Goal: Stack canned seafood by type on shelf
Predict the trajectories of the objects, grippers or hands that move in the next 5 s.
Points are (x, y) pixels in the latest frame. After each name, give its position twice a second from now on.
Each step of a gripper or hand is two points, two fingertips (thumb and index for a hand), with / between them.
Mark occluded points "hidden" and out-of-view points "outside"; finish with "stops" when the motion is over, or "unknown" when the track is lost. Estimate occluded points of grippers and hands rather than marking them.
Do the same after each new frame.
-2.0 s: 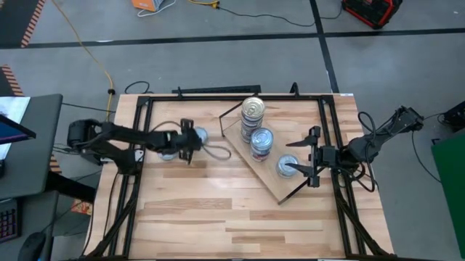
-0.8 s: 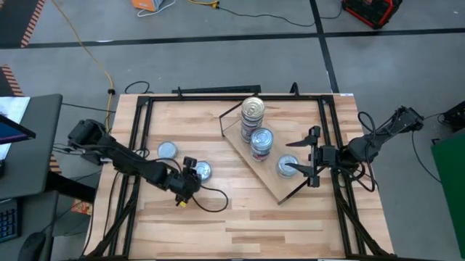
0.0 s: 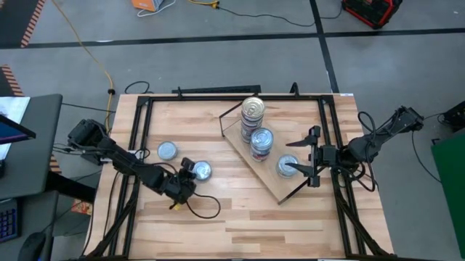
blue-label seafood can: (201, 171) (199, 167) (198, 168) (205, 165) (209, 163) (209, 163) (206, 163) (196, 163) (194, 159) (193, 157) hidden
robot's left gripper: (195, 175)/(195, 177) (193, 174)/(193, 174) (189, 179)/(189, 179) (203, 170)/(202, 173) (203, 163)/(201, 171) (202, 168)/(201, 170) (199, 168)/(199, 169) (196, 169)/(196, 169) (202, 178)/(202, 178) (202, 154)/(198, 165) (192, 149)/(187, 160)
robot's right gripper: (286, 163)/(286, 144) (286, 163)/(286, 144) (286, 163)/(286, 144) (285, 164)/(285, 145) (285, 164)/(286, 145) (285, 163)/(286, 145) (285, 163)/(286, 145) (285, 163)/(286, 145) (285, 163)/(286, 145) (282, 164)/(283, 145) (278, 158)/(280, 140)

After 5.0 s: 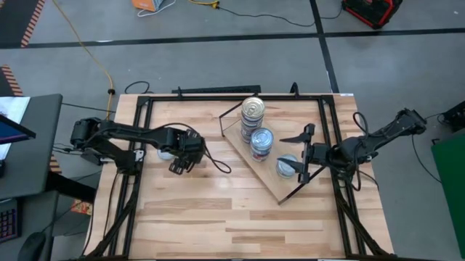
blue-label seafood can: hidden hidden (203, 157) (235, 157) (248, 154) (250, 154) (253, 153) (255, 152) (261, 139) (260, 138) (262, 135)
robot's left gripper: (192, 149)/(187, 160) (191, 147)/(186, 155) (201, 153)/(199, 158) (229, 152)/(229, 158) (242, 147)/(242, 154) (244, 149)/(244, 156) (245, 149)/(245, 157) (235, 136)/(236, 154) (225, 161)/(226, 175) (218, 165)/(220, 178) (217, 166)/(219, 179)
robot's right gripper: (278, 158)/(280, 140) (277, 159)/(279, 141) (276, 160)/(278, 143) (268, 160)/(271, 143) (256, 163)/(258, 147) (255, 162)/(257, 147) (255, 159)/(256, 150) (258, 155)/(259, 147) (266, 138)/(268, 133) (263, 134)/(265, 133) (265, 136)/(269, 136)

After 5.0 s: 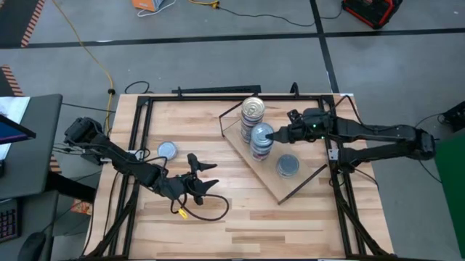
green-and-white-label seafood can: (167, 151) (167, 151) (167, 151) (167, 151) (167, 151) (167, 151) (164, 155) (161, 159) hidden (162, 157) (162, 158)
robot's left gripper: (217, 166)/(219, 179) (217, 166)/(218, 180) (212, 162)/(214, 175) (186, 159)/(188, 172) (166, 151)/(169, 162) (164, 158)/(164, 160) (164, 167)/(164, 167) (173, 171)/(173, 171) (168, 142)/(172, 149) (161, 139)/(171, 149) (158, 145)/(168, 153)
robot's right gripper: (265, 136)/(269, 136) (270, 135)/(274, 135) (278, 132)/(281, 131) (274, 142)/(274, 131) (264, 159)/(263, 145) stops

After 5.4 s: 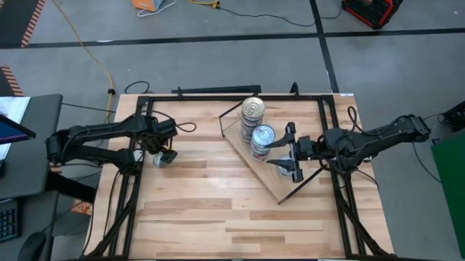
green-and-white-label seafood can: (161, 159) (187, 162) (212, 166) (234, 174) (244, 177) (244, 177) (244, 178) (247, 177) (265, 177) (281, 171) (286, 166)
robot's left gripper: (156, 153)/(166, 160) (161, 159)/(165, 162) (204, 163)/(205, 167) (234, 171)/(233, 178) (240, 171)/(239, 178) (240, 177)/(239, 185) (240, 176)/(239, 184) (240, 168)/(240, 182) (235, 174)/(234, 193) (225, 188)/(222, 207) (223, 191)/(220, 209)
robot's right gripper: (266, 161)/(265, 146) (266, 161)/(265, 146) (277, 158)/(275, 144) (275, 173)/(273, 160) (265, 184)/(264, 170) (255, 188)/(254, 167) (249, 185)/(248, 168) (247, 182)/(247, 173) (265, 180)/(265, 172) (278, 170)/(280, 164) (286, 160)/(288, 156)

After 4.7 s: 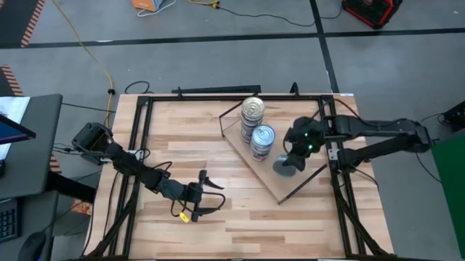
robot's left gripper: (223, 190)/(220, 208) (223, 191)/(220, 209) (223, 189)/(220, 208) (223, 189)/(220, 208) (223, 189)/(220, 208) (214, 181)/(211, 199) (198, 161)/(198, 177) (194, 158)/(194, 169) (191, 158)/(191, 168) (191, 163)/(190, 173) (186, 169)/(185, 178)
robot's right gripper: (282, 166)/(284, 161) (287, 161)/(287, 158) (287, 160)/(289, 159) (287, 159)/(290, 158) (290, 155)/(295, 154) (300, 135)/(303, 128) (312, 119)/(317, 114) (309, 109)/(314, 103) (305, 112)/(311, 105) (302, 114)/(308, 107) (299, 117)/(304, 112)

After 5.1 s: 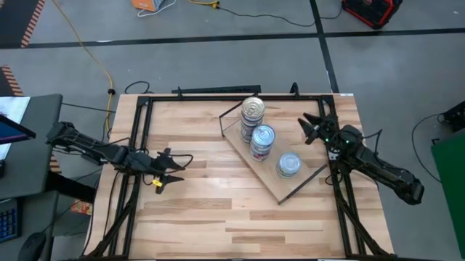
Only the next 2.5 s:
human hand: outside outside outside (3, 256)/(8, 243) (13, 249)/(28, 235) (14, 250)/(30, 236)

